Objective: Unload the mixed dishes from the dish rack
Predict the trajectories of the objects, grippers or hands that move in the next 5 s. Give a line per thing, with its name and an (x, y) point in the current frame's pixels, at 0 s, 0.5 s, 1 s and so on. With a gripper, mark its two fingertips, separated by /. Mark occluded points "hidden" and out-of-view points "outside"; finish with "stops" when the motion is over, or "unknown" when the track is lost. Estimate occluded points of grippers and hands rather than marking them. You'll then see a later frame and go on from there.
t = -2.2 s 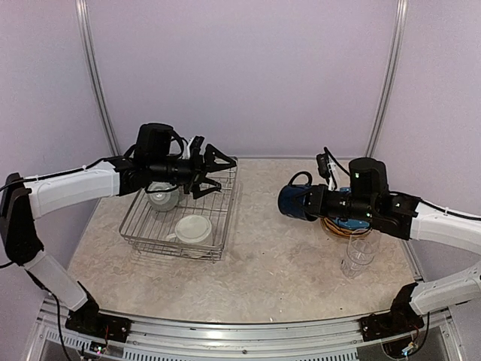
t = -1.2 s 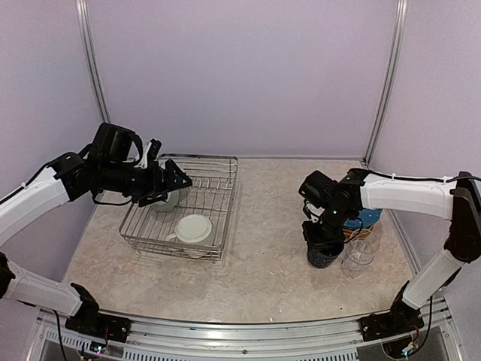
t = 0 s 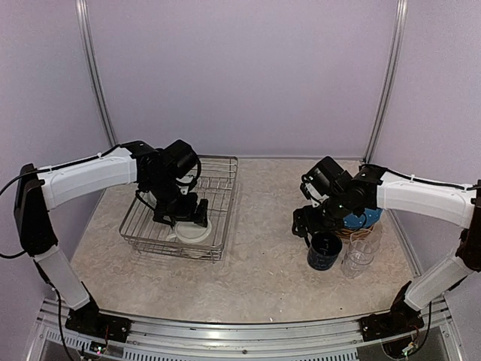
cream ribbed mug: (192, 235) (192, 235) (193, 226) (193, 226) (194, 225) (196, 224) (199, 222) (197, 219) (193, 212) (200, 186) (236, 168)
robot's left gripper: (176, 225)/(206, 226) (173, 221)/(201, 222) (171, 211)/(191, 208) (161, 216)/(188, 210) (171, 225)/(186, 223) (182, 236)/(193, 236) (184, 241)/(196, 242) (188, 241)/(192, 242) (185, 234)/(190, 235) (187, 203)/(191, 202) (225, 182)/(227, 180)
robot's right gripper: (293, 231)/(318, 227) (294, 231)/(320, 227) (293, 228)/(319, 225) (290, 226)/(316, 224) (289, 224)/(314, 222) (288, 221)/(313, 220) (289, 224)/(314, 223) (288, 223)/(313, 222) (288, 220)/(314, 219) (278, 207)/(304, 208) (252, 163)/(261, 175)

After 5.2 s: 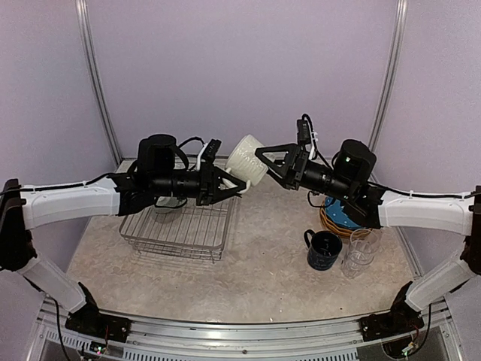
cream ribbed mug: (249, 162) (266, 159) (278, 164) (286, 175) (304, 201) (304, 209) (304, 216) stops
robot's left gripper: (242, 188)/(244, 185) (264, 190)/(265, 188) (252, 194)/(259, 187) (193, 186)/(211, 181) (190, 187)/(213, 185) (189, 184)/(214, 183) (180, 188)/(208, 184) (161, 192)/(189, 182) (153, 189)/(175, 184) (152, 187)/(169, 188) (153, 188)/(171, 189)
robot's right gripper: (256, 152)/(261, 164) (271, 154)/(270, 160) (272, 160)/(272, 161) (276, 173)/(278, 173) (289, 203)/(291, 203) (295, 219)/(297, 218) (291, 222)/(300, 217) (288, 200)/(310, 191) (294, 203)/(318, 194) (297, 204)/(321, 195) (296, 205)/(321, 197)

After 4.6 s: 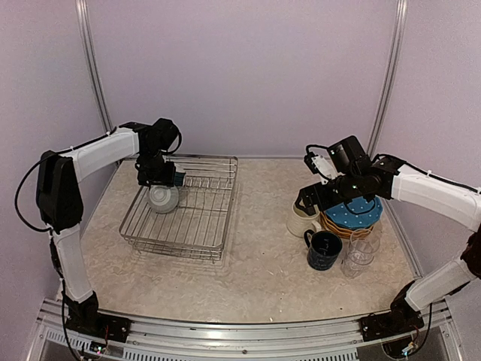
pale green bowl: (163, 197) (163, 197) (163, 197) (163, 197) (163, 198) (168, 207) (180, 215) (179, 208) (177, 199) (181, 194) (185, 186)
robot's left gripper: (151, 186)/(170, 187) (153, 189)/(171, 190) (152, 196)/(170, 197) (153, 196)/(168, 197) (153, 197)/(167, 197) (156, 201)/(170, 199) (166, 210)/(180, 206) (165, 216)/(176, 209) (163, 200)/(170, 189) (167, 196)/(172, 184) (169, 192)/(172, 180)
robot's right gripper: (297, 204)/(322, 195) (296, 205)/(321, 198) (296, 204)/(320, 198) (297, 206)/(322, 200) (295, 204)/(319, 199) (272, 199)/(293, 199) (244, 197)/(264, 199) (211, 182)/(229, 190) (190, 188)/(207, 198) (179, 182)/(187, 189) (181, 185)/(181, 185)

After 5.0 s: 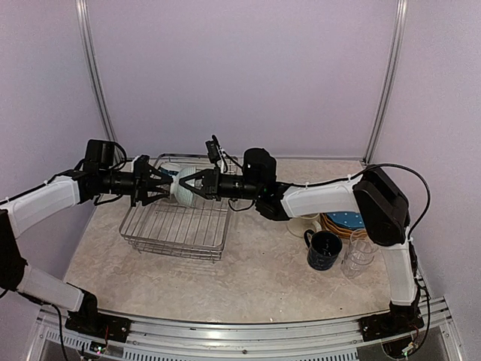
pale green bowl: (184, 187) (216, 180) (288, 183) (305, 191) (304, 192) (302, 192) stops
robot's left gripper: (169, 192)/(172, 180) (162, 192)/(170, 169) (176, 193)/(190, 172) (188, 199)/(205, 180) (174, 196)/(193, 179) (166, 201)/(189, 186) (159, 197)/(185, 184) (151, 192)/(177, 179) (149, 185)/(169, 162) (153, 179)/(169, 156) (155, 183)/(170, 161)
robot's right gripper: (181, 184)/(181, 184) (205, 192)/(205, 192) (277, 177)/(278, 177) (290, 186)/(291, 186) (290, 185)/(291, 185) (290, 194)/(294, 194) (285, 199)/(298, 196) (283, 185)/(306, 180) (293, 186)/(317, 183) (299, 189)/(324, 185) (303, 190)/(329, 186)

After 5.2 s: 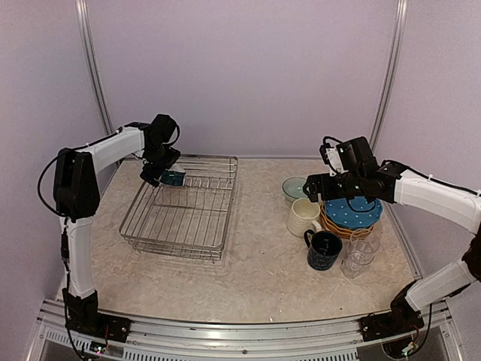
teal and white bowl: (172, 174) (173, 174) (173, 172) (174, 169) (182, 146) (203, 134) (223, 124) (229, 133) (233, 143) (261, 153) (303, 164)
robot's left gripper: (157, 185)/(172, 164) (160, 185)/(174, 165) (163, 178)/(173, 163) (162, 175)/(173, 160) (168, 154)/(179, 136) (195, 141)/(200, 121) (208, 135)/(207, 113) (215, 137)/(211, 114) (210, 157)/(207, 127) (170, 169)/(181, 146) (170, 181)/(185, 158)
robot's right gripper: (304, 189)/(330, 186) (304, 191)/(330, 188) (303, 191)/(329, 188) (302, 191)/(329, 188) (293, 184)/(317, 185) (252, 155)/(261, 167) (246, 114)/(236, 127) (234, 113)/(230, 116) (227, 119)/(226, 120) (249, 146)/(250, 147) (289, 178)/(291, 178)

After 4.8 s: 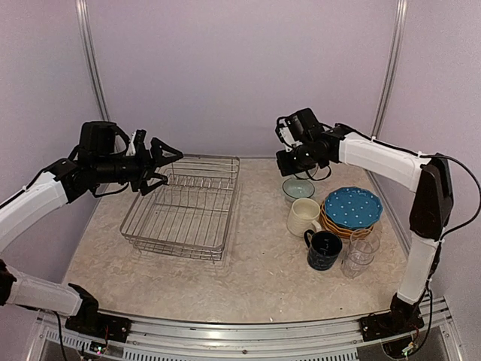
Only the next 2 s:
teal and white bowl: (304, 160) (302, 172) (300, 184) stops
robot's left gripper: (167, 178)/(181, 155) (175, 185)/(191, 162) (176, 187)/(192, 165) (160, 178)/(180, 159) (105, 143)/(123, 124)
robot's right gripper: (283, 167)/(284, 166) (291, 190)/(292, 190) (283, 190)/(293, 186) (292, 161)/(315, 156) (358, 131)/(383, 127)

